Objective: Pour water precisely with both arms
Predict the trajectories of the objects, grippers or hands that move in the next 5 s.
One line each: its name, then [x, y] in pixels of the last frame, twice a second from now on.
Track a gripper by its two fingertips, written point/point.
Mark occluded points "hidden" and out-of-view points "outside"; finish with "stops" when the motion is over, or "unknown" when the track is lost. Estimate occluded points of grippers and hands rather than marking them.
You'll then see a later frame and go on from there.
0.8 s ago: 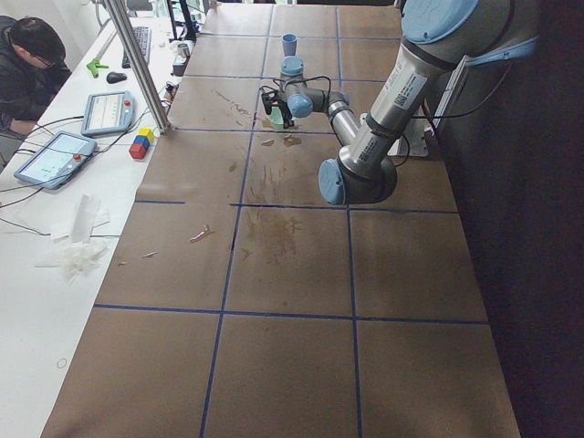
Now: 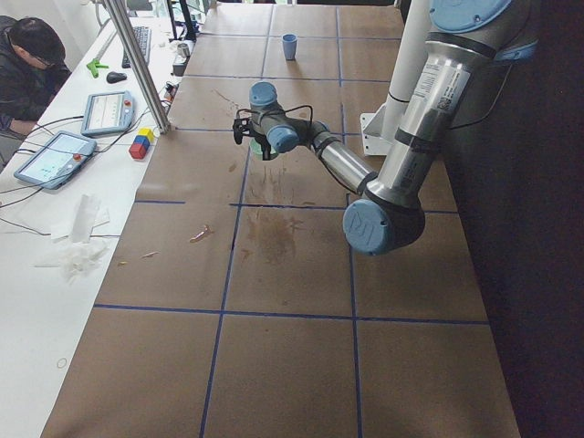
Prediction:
light green bowl: [263, 148] [267, 189] [272, 230] hidden hidden hidden hidden hidden hidden hidden hidden
robot's left gripper: [268, 159]/[268, 158] [261, 203]/[262, 202] [270, 240]/[270, 239] [268, 255]/[268, 255] [272, 256]/[272, 255] [276, 256]/[276, 255] [278, 257]/[279, 252] [274, 262]/[277, 244] [259, 278]/[268, 252] [248, 290]/[259, 262] [255, 299]/[264, 267]

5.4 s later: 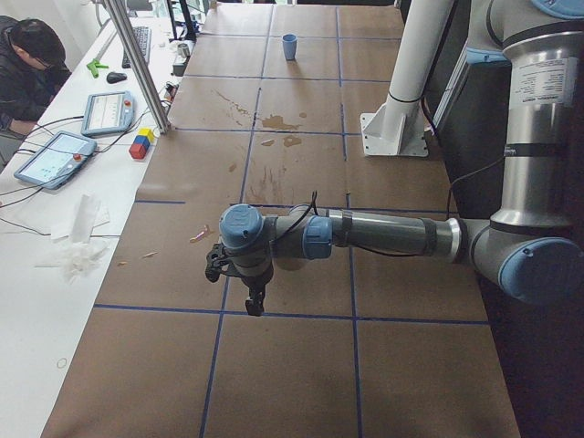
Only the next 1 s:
robot's left gripper: [260, 309]/[267, 277] [261, 318]/[269, 286] [266, 320]/[273, 288]

